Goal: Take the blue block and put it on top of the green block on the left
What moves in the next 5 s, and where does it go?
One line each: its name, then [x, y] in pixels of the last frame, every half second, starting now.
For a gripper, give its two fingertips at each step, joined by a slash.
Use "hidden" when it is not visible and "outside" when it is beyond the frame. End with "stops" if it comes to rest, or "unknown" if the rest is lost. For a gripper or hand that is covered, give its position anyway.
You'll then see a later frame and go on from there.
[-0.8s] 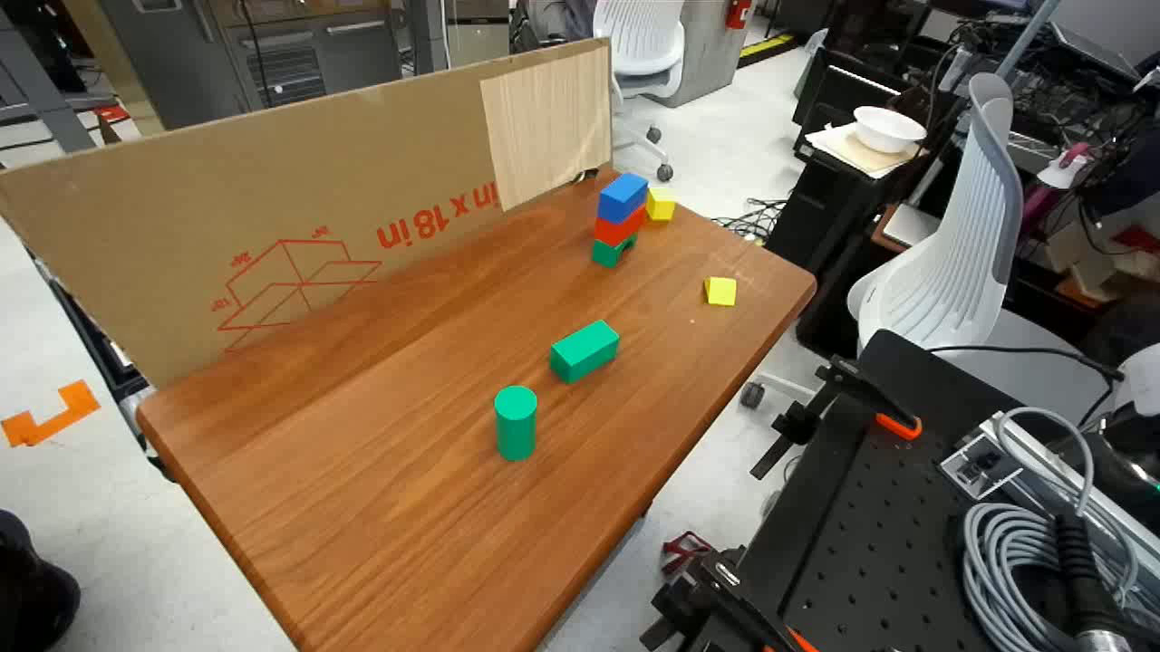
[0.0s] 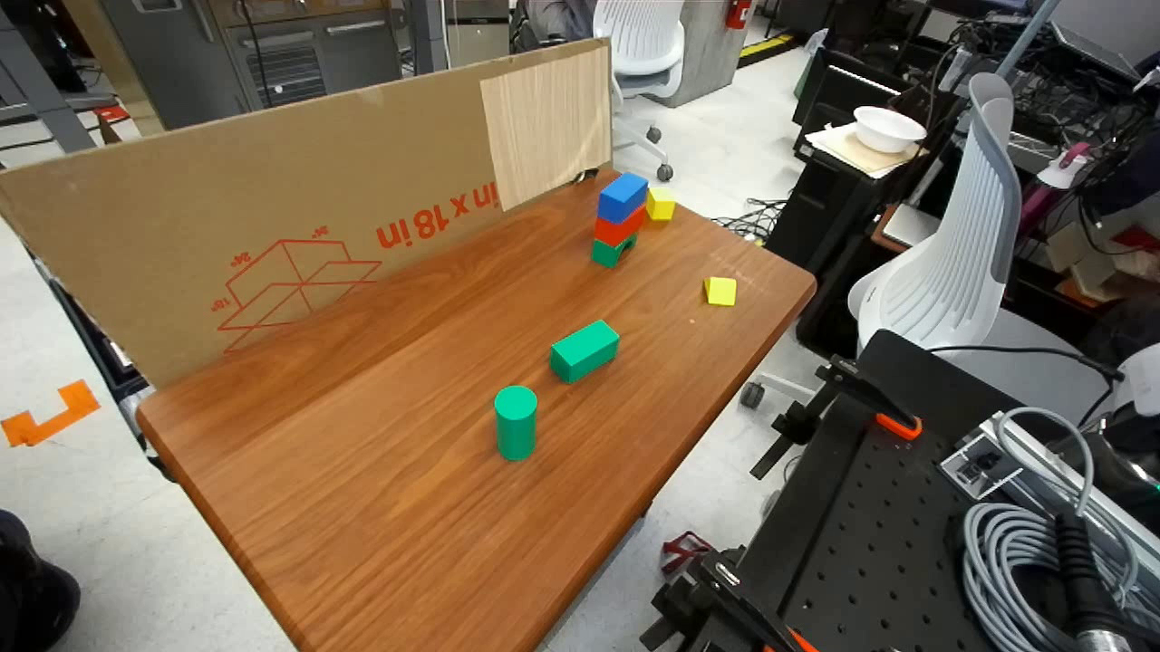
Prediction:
blue rectangular block: [622, 197] [622, 197] [622, 197] [622, 197] [622, 197] [622, 197] [622, 197] [622, 197] [623, 197] [624, 206] [625, 228]
gripper: outside outside [1066, 53]/[1013, 30] [877, 135]/[811, 141] [755, 162]/[689, 171] [679, 159]/[623, 175] [646, 165]/[593, 184] [637, 174]/[588, 196] [633, 184]/[597, 205] [627, 182]/[595, 203] [629, 163]/[594, 184]

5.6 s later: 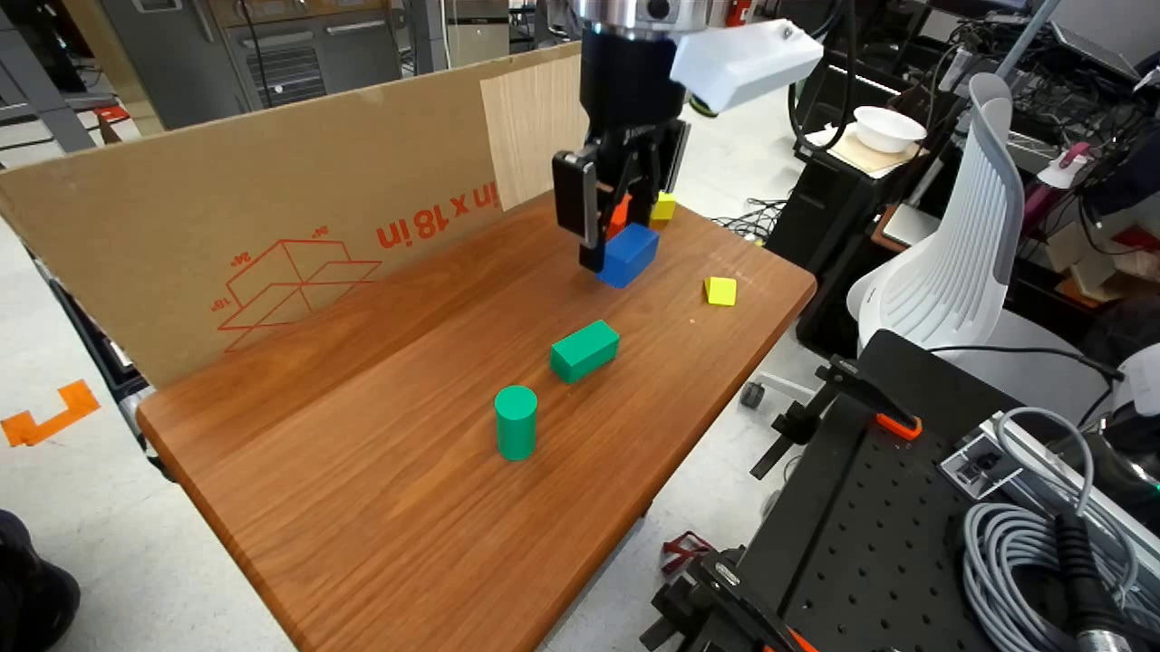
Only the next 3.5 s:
blue rectangular block: [627, 255] [610, 298] [606, 316] [605, 323] [603, 325] stops
gripper: [633, 241]/[595, 267] [620, 288]/[575, 317] [614, 295]/[565, 321] [617, 305]/[566, 330] [617, 309]/[565, 336] [613, 306]/[562, 335] [616, 302]/[552, 338] [627, 258]/[552, 294]

